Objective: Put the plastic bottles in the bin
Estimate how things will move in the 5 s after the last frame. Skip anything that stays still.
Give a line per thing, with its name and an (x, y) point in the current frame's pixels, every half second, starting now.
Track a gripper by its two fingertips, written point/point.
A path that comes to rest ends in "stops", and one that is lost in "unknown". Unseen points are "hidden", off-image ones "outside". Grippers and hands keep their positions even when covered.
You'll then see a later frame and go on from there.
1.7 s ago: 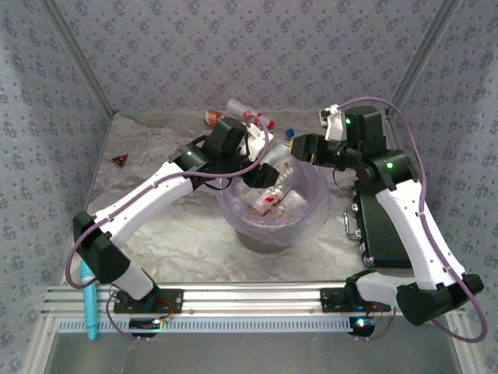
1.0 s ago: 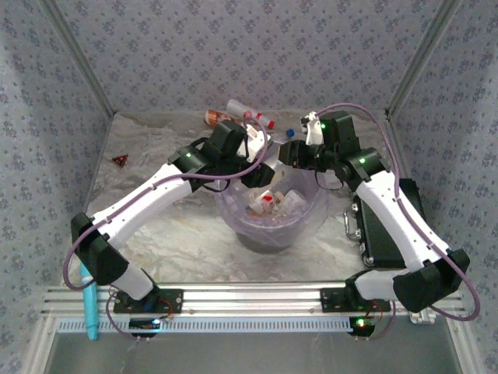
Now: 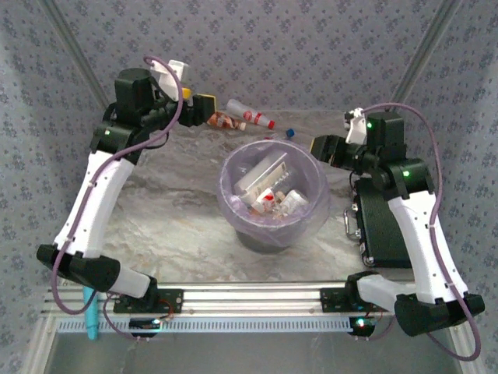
green bottle with yellow cap: hidden hidden hidden hidden (230, 156) (217, 153) (198, 124) (230, 129) (271, 165) (283, 184) (285, 187)
robot's left gripper: (192, 94)/(214, 100) (207, 131)/(224, 130) (226, 152)/(243, 152) (228, 162)/(246, 164) (225, 160)/(238, 161) (216, 158)/(228, 158) (194, 124)/(209, 124) (222, 117)/(236, 124) (277, 166)/(287, 177) (284, 183)/(295, 195) (279, 177)/(295, 195)
robot's right gripper: (312, 146)/(324, 149) (318, 160)/(331, 165) (322, 169)/(335, 174) (322, 169)/(334, 175) (322, 170)/(334, 175) (320, 169)/(332, 174) (317, 171)/(326, 175) (310, 173)/(316, 176) (310, 172)/(315, 174) (311, 172)/(318, 175) (310, 161)/(318, 163)

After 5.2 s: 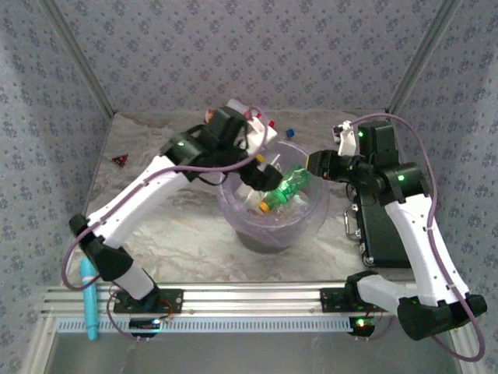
bin with purple liner: (272, 195) (272, 194) (272, 193) (251, 178) (232, 169) (222, 168) (223, 168) (224, 168) (229, 170) (235, 172) (241, 174)
clear bottle with cream label: (258, 178) (258, 178) (258, 177) (235, 164) (216, 157) (206, 157) (206, 157) (206, 157) (212, 157) (219, 159) (227, 161)
green bottle with yellow cap: (286, 188) (285, 186) (285, 184) (261, 166) (240, 155) (230, 153) (230, 153) (230, 153) (237, 155) (243, 159) (249, 162)
clear bottle with blue cap: (277, 143) (277, 143) (277, 143) (277, 143) (277, 143) (277, 143) (277, 143) hidden (309, 143) (298, 148) (285, 155)
robot's left gripper: (263, 162)/(281, 179) (221, 146)/(240, 154) (230, 152)/(236, 154) (213, 148)/(214, 148) (183, 146)/(185, 146) (165, 147)/(166, 147) (166, 154)/(178, 152) (174, 153)/(181, 152) (182, 152)/(189, 151) (196, 151)/(201, 150) (205, 156)/(210, 154)
robot's right gripper: (307, 163)/(314, 165) (297, 167)/(303, 168) (316, 148)/(325, 151) (317, 130)/(327, 134) (298, 126)/(307, 132) (276, 129)/(294, 146) (263, 131)/(279, 148) (267, 138)/(278, 149) (295, 139)/(305, 147) (306, 119)/(320, 124) (260, 149)/(275, 149)

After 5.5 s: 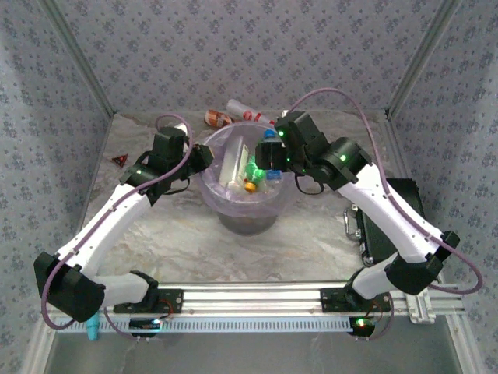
bin with purple liner: (247, 177) (247, 177) (253, 177) (263, 177) (280, 179) (297, 181) (303, 182) stops
clear bottle with cream label: (234, 164) (234, 164) (239, 164) (249, 165) (267, 165) (285, 166) (293, 167) stops
green bottle with yellow cap: (255, 166) (255, 165) (261, 166) (270, 167) (288, 170) (306, 172) (313, 173) stops
clear bottle with blue cap: (272, 161) (270, 166) (275, 168) (285, 168) (302, 171) (320, 175) (328, 176) stops
robot's left gripper: (205, 156)/(210, 154) (205, 156)/(210, 154) (206, 155)/(210, 153) (221, 153)/(225, 151) (253, 150)/(260, 149) (264, 147)/(284, 149) (242, 120)/(268, 119) (195, 123)/(208, 106) (209, 125)/(217, 107) (216, 125)/(223, 108) (219, 122)/(224, 110)
robot's right gripper: (262, 154)/(288, 154) (270, 154)/(283, 154) (268, 153)/(280, 153) (283, 143)/(303, 145) (339, 153)/(358, 166) (346, 160)/(360, 174) (348, 156)/(362, 169) (347, 163)/(359, 174) (348, 167)/(360, 178) stops

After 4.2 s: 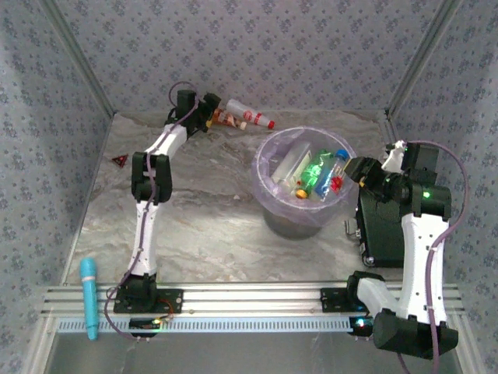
bin with purple liner: (303, 182) (303, 182) (303, 182) (303, 182) (300, 181) (292, 179) (286, 178) stops
clear bottle with cream label: (293, 167) (293, 167) (293, 167) (293, 167) (288, 166) (280, 164) (274, 163) stops
green bottle with yellow cap: (313, 173) (313, 173) (313, 173) (313, 173) (309, 171) (301, 169) (297, 169) (299, 169) stops
clear bottle with blue cap: (328, 176) (328, 176) (328, 176) (328, 176) (324, 174) (316, 172) (310, 172) (313, 173) stops
brown-labelled bottle: (226, 118) (227, 118) (228, 117) (223, 119) (213, 113) (235, 119) (273, 143) (286, 162) (290, 172) stops
robot's left gripper: (211, 120)/(218, 102) (218, 124)/(225, 106) (220, 121)/(223, 112) (214, 127)/(219, 118) (200, 107)/(208, 101) (213, 112)/(222, 110) (268, 139)/(275, 140) (273, 146)/(286, 150) (277, 146)/(286, 149) (288, 148)/(296, 151) (268, 121)/(280, 123)
robot's right gripper: (347, 168)/(360, 180) (347, 168)/(360, 180) (348, 169)/(361, 180) (349, 170)/(361, 180) (342, 171)/(353, 181) (327, 170)/(340, 177) (321, 170)/(334, 176) (329, 158)/(346, 164) (320, 161)/(336, 165) (320, 162)/(335, 166) (332, 149)/(349, 154)

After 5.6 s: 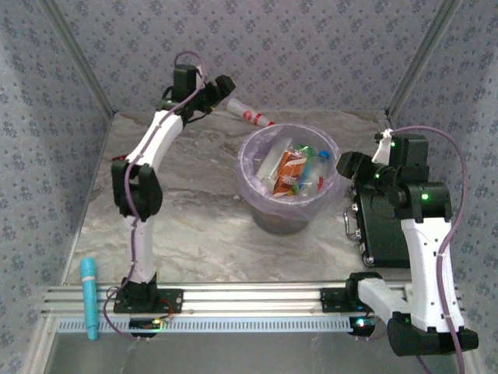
white bottle with red cap: (249, 114) (249, 114) (249, 113) (251, 112) (253, 111) (254, 110) (253, 110) (253, 109) (245, 108) (225, 104) (204, 101)
robot's left gripper: (220, 100)/(233, 87) (237, 116)/(246, 101) (244, 125)/(251, 110) (248, 122)/(251, 113) (244, 125)/(246, 118) (224, 124)/(230, 108) (232, 117)/(236, 102) (235, 115)/(236, 108) (225, 124)/(226, 117) (191, 141)/(194, 134) (168, 101)/(176, 96)
robot's right gripper: (341, 162)/(359, 169) (342, 174)/(358, 182) (342, 179)/(358, 187) (343, 181)/(359, 189) (344, 180)/(360, 189) (345, 180)/(361, 189) (348, 183)/(364, 192) (350, 185)/(366, 194) (349, 186)/(366, 195) (344, 185)/(360, 193) (344, 175)/(359, 184)

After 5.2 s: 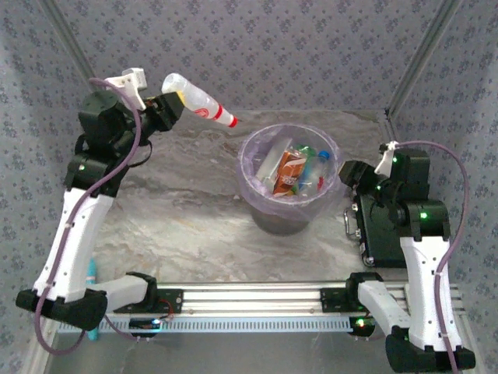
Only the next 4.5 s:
clear bottle with cream label: (274, 163) (274, 163) (274, 163) (276, 163) (279, 163) (282, 163) (287, 162) (289, 161) (287, 160) (285, 159)
clear bottle with blue cap: (314, 174) (314, 174) (314, 174) (315, 173) (317, 172) (320, 170) (306, 168) (298, 167) (292, 166) (286, 164)
brown-labelled bottle: (289, 173) (289, 173) (289, 173) (288, 175) (288, 179) (287, 184) (283, 181) (279, 182) (275, 182) (271, 181)
white bottle with red cap: (198, 100) (237, 128) (256, 140) (262, 143) (265, 147) (268, 152) (269, 154) (267, 155) (262, 155) (256, 154)
robot's left gripper: (171, 98)/(181, 95) (228, 119)/(238, 123) (246, 117)/(257, 123) (253, 128)/(266, 134) (243, 98)/(257, 99) (275, 110)/(284, 111) (279, 122)/(288, 123) (267, 110)/(283, 111) (248, 131)/(261, 135) (242, 148)/(257, 153)
robot's right gripper: (344, 168)/(360, 177) (343, 164)/(359, 172) (342, 166)/(358, 173) (341, 166)/(357, 173) (341, 166)/(357, 173) (342, 167)/(357, 173) (324, 168)/(340, 174) (324, 156)/(341, 161) (312, 157)/(328, 160) (294, 158)/(310, 161)

